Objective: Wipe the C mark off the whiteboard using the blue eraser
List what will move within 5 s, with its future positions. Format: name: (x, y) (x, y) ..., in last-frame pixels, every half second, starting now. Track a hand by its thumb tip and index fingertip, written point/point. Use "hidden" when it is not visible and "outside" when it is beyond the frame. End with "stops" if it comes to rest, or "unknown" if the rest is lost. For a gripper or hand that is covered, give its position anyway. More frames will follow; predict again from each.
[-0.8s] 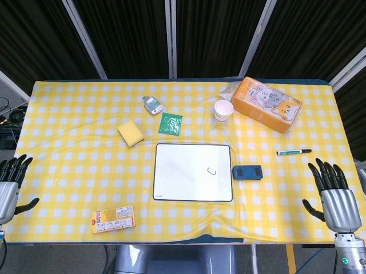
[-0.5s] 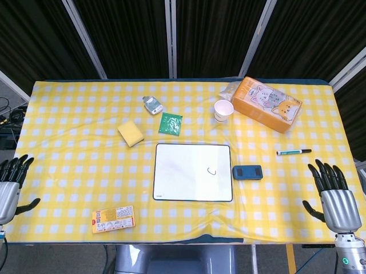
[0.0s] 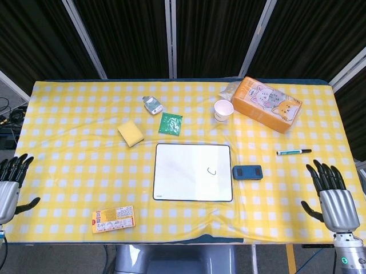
blue eraser: (248, 172) (248, 172) (248, 172) (248, 172) (248, 172) (245, 171) (219, 170) (195, 170) (185, 170) (195, 169) (209, 167)
right robot hand: (302, 202)/(307, 165) (279, 196)/(275, 165) (260, 190)/(254, 163) (250, 184)/(245, 163) (245, 183)/(241, 163) (242, 178)/(241, 162) (216, 177)/(215, 161) (193, 177)/(191, 161) (182, 177)/(179, 161) (191, 176)/(190, 159) (205, 174)/(205, 157)

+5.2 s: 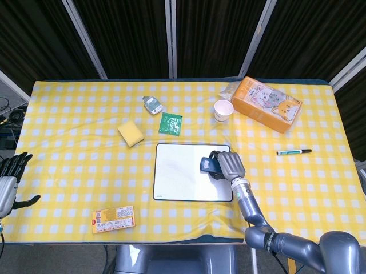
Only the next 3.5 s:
blue eraser: (214, 166) (196, 173) (194, 174) (216, 168) (239, 161) (247, 173) (252, 175) (249, 173)
right robot hand: (210, 173)/(210, 156) (192, 179)/(192, 163) (190, 180)/(190, 164) (211, 175)/(213, 159) (234, 168)/(236, 151) (243, 180)/(243, 163) (250, 184)/(246, 166) (262, 183)/(262, 150)

